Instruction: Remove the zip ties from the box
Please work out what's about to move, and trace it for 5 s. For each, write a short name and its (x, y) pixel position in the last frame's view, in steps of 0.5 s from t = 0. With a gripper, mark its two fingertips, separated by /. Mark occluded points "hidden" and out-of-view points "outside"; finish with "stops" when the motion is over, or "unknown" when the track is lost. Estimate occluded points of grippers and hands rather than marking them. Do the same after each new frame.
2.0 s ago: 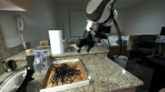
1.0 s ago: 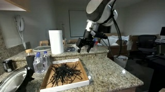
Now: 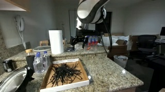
gripper: (83, 48)/(74, 49) (79, 48)/(70, 50) (79, 48)/(70, 50) (75, 49)/(67, 51) (73, 55)/(65, 59) (72, 59)/(65, 63) (72, 59)/(65, 64) (70, 62)/(63, 66) (68, 64)/(61, 69) (67, 66)/(61, 70) (65, 68)/(62, 70)

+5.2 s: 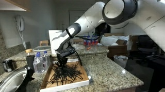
bundle of black zip ties: (66, 71) (66, 71) (66, 71) (66, 68) (66, 61) (66, 60) (71, 59) (81, 59) (91, 59) (100, 60) (103, 61)
gripper: (64, 68)/(62, 69) (64, 69)/(63, 69) (64, 69)/(64, 69) (63, 66)/(62, 66) (62, 59)/(61, 59) (62, 58)/(61, 58) (67, 56)/(67, 56) (77, 56)/(77, 56) (90, 56)/(89, 56) (97, 57)/(97, 56) (100, 57)/(99, 57)

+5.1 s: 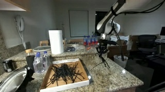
bundle of black zip ties: (103, 61) (105, 63) (105, 65) (103, 67) (102, 68) stops
gripper: (100, 57)/(100, 57) (103, 59)/(102, 59) (103, 61)/(102, 61) (102, 63)/(102, 63) (101, 64)/(100, 64) (102, 64)/(98, 64) (103, 63)/(96, 62) (102, 58)/(94, 57) (97, 53)/(89, 52) (85, 50)/(76, 49) (75, 51)/(66, 52)

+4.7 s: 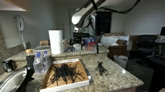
gripper: (81, 49)/(73, 49) (72, 52)/(63, 54) (70, 59)/(61, 61) (69, 62)/(61, 64) (69, 66)/(61, 68) (65, 68)/(61, 69) (63, 69)/(62, 69) (63, 69)/(62, 69) (61, 68)/(60, 68) (62, 66)/(61, 66) (64, 68)/(59, 69)

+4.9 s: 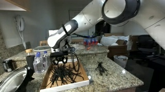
bundle of black zip ties: (60, 73) (60, 74) (60, 73) (60, 73) (60, 73) (59, 74) (58, 74) (58, 74) (57, 73) (57, 71) (56, 69)
gripper: (64, 67)/(59, 68) (65, 70)/(56, 72) (64, 70)/(54, 72) (62, 67)/(52, 68) (62, 70)/(52, 71) (62, 71)/(52, 73) (61, 71)/(53, 73) (59, 72)/(55, 72) (57, 72)/(57, 72) (57, 71)/(56, 71) (55, 68)/(54, 68)

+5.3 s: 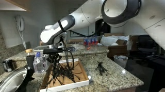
bundle of black zip ties: (56, 68) (57, 64) (59, 60) (60, 55) (60, 50) (64, 49) (68, 47) (72, 49) (79, 51) (87, 51) (94, 50)
gripper: (56, 66)/(55, 66) (58, 62)/(57, 62) (60, 58)/(59, 58) (61, 52)/(61, 52) (61, 47)/(60, 47) (66, 42)/(65, 42) (69, 42)/(68, 42) (73, 45)/(73, 45) (80, 50)/(79, 50) (89, 48)/(89, 48) (96, 50)/(96, 50)

